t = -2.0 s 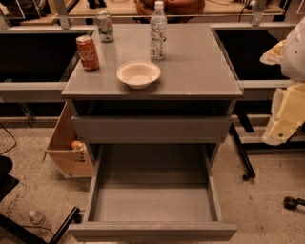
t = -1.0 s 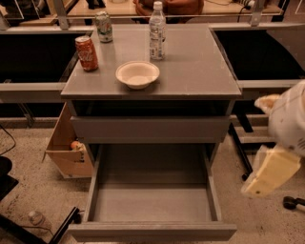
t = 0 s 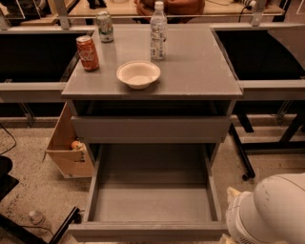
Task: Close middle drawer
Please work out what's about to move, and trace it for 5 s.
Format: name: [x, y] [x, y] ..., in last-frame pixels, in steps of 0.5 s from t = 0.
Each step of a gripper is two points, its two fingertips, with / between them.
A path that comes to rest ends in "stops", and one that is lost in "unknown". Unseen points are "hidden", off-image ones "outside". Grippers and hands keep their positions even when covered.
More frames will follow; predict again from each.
gray drawer: [152, 190] [152, 190] [152, 190] [152, 190] [152, 190] [152, 190] [152, 190] [152, 190] [152, 190] [152, 186] [153, 181]
robot gripper: [229, 190]/[221, 241] [227, 195]/[221, 242] [221, 210]/[219, 242] outside outside outside outside outside [203, 238]/[203, 242] [198, 234]/[198, 239] [194, 226]/[194, 232]

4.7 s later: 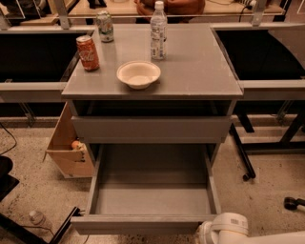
gray drawer: [152, 185] [153, 180] [153, 171] [153, 168] [153, 163] [153, 161] [153, 158] [153, 153] [153, 149] [153, 146] [153, 145]
robot gripper: [197, 232]/[197, 237] [193, 223]/[192, 229] [189, 214]/[189, 221] [187, 202]/[187, 207] [186, 194]/[186, 199] [184, 191]/[184, 196] [183, 187]/[182, 192] [182, 183]/[182, 188] [182, 178]/[182, 182] [182, 172]/[182, 177] [182, 171]/[182, 175]

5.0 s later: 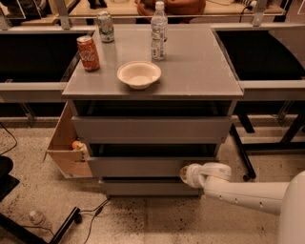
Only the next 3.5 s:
robot gripper: [182, 171]/[182, 175] [181, 170]/[181, 178] [181, 167]/[181, 188] [181, 165]/[183, 195] [181, 165]/[182, 192] [185, 170]/[184, 184] [196, 179]/[196, 184] [210, 186]/[210, 191]

